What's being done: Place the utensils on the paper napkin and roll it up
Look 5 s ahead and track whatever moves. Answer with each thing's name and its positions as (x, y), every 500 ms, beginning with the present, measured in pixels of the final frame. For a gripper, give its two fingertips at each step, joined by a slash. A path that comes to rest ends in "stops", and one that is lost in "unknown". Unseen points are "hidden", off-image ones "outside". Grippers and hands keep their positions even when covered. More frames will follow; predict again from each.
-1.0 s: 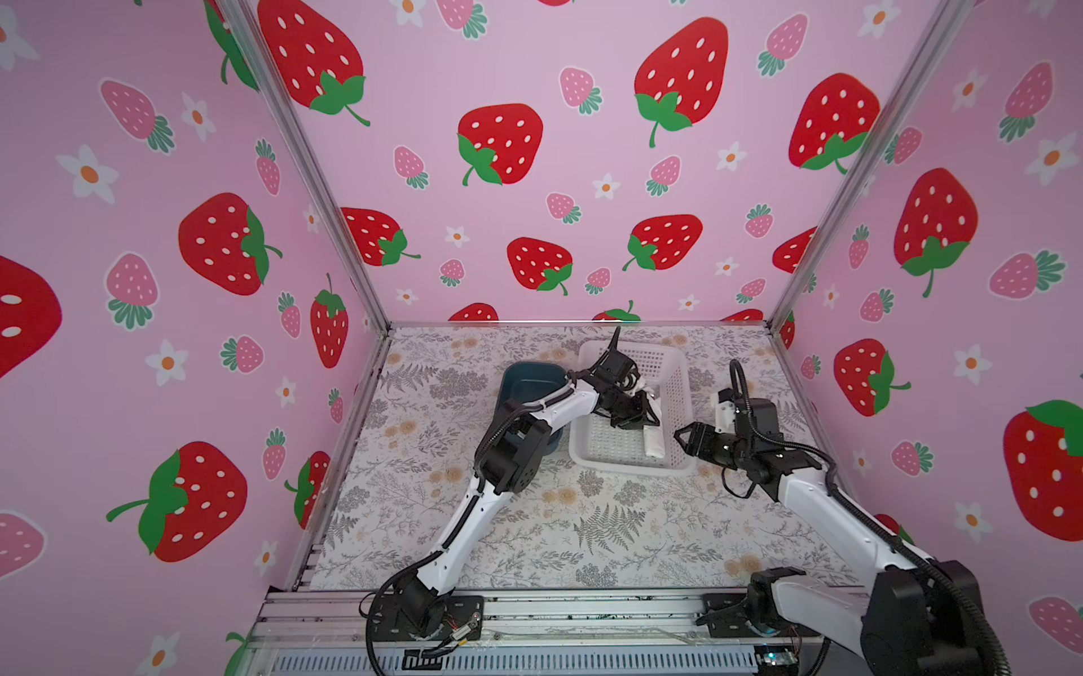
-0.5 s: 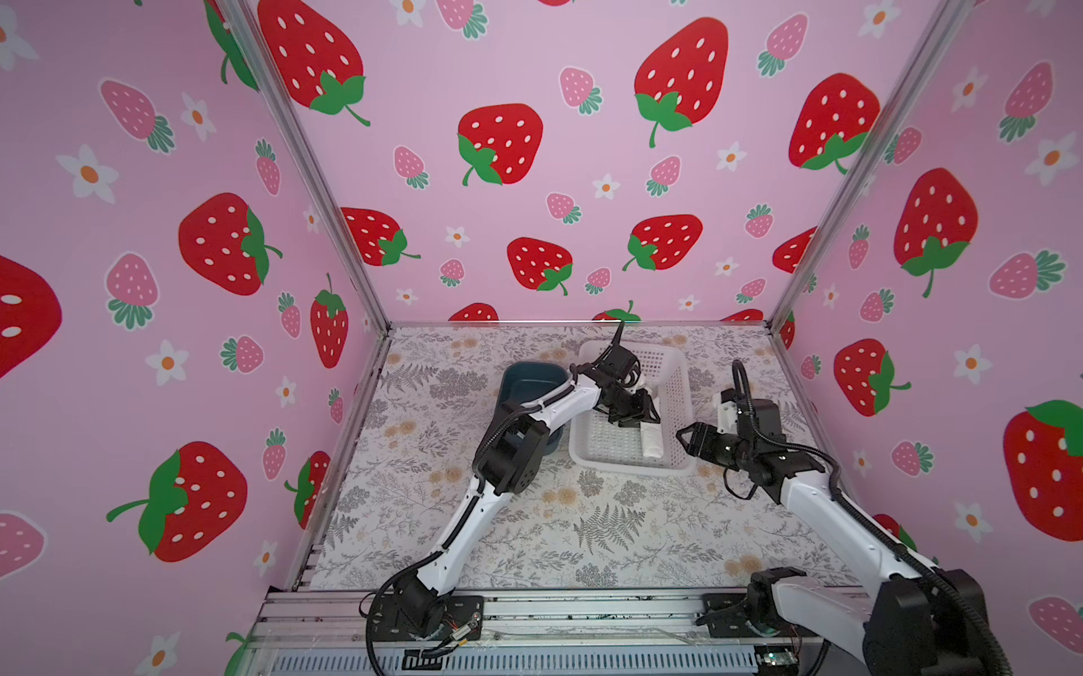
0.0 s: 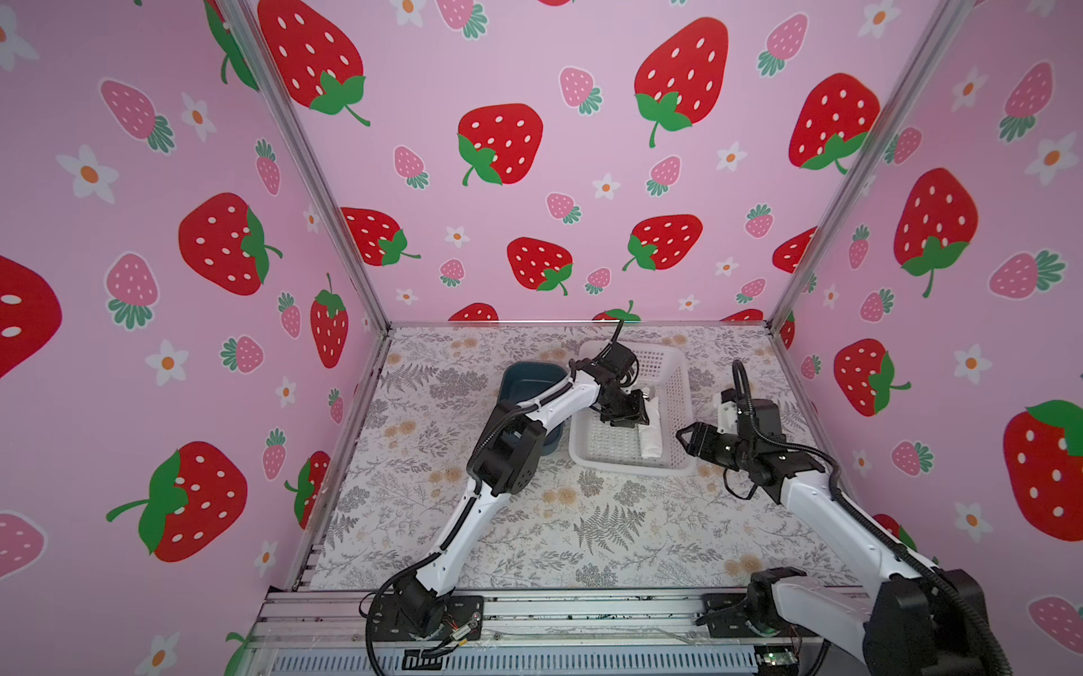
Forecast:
robot's left gripper: (637, 426)/(649, 423) (642, 427)/(648, 426) (649, 428)/(652, 427) (647, 421)/(657, 419) (617, 391)/(634, 393) (486, 400)/(522, 397) (419, 417)/(461, 403) (400, 425)/(442, 411) (415, 422)/(454, 412) (428, 426)/(466, 421) (430, 421)/(469, 417)
robot's right gripper: (678, 432)/(694, 440) (678, 432)/(695, 440) (677, 434)/(694, 442) (686, 434)/(706, 444) (744, 421)/(777, 437) (731, 429)/(766, 437) (714, 417)/(750, 418) (718, 409)/(760, 414) stops

